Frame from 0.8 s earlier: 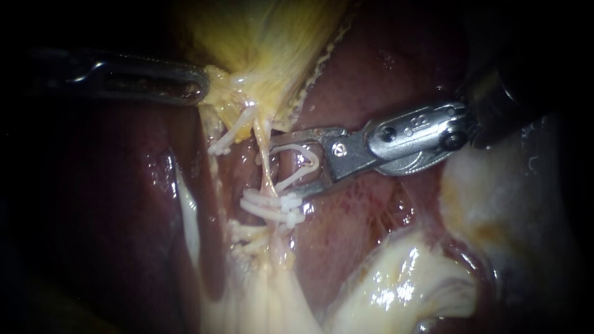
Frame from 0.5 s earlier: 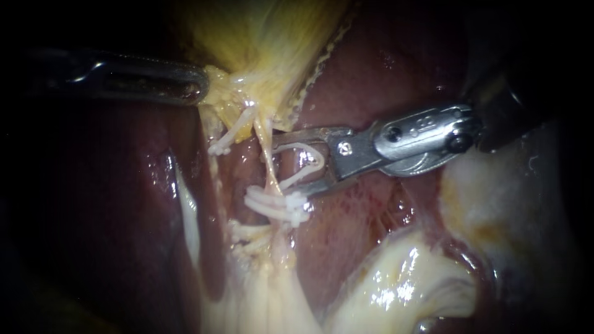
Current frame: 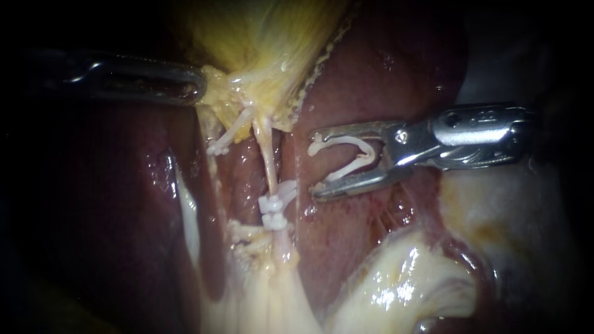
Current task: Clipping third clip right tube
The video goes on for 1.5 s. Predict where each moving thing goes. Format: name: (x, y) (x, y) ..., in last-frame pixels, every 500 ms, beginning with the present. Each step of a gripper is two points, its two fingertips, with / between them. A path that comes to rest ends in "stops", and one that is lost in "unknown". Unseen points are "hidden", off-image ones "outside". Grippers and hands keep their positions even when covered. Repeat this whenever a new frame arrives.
white polymer clip: (342, 161) (288, 169) (270, 154) (268, 154)
right gripper: (311, 136)/(313, 194) (260, 152)/(255, 199) (234, 141)/(232, 179) (227, 145)/(232, 176)

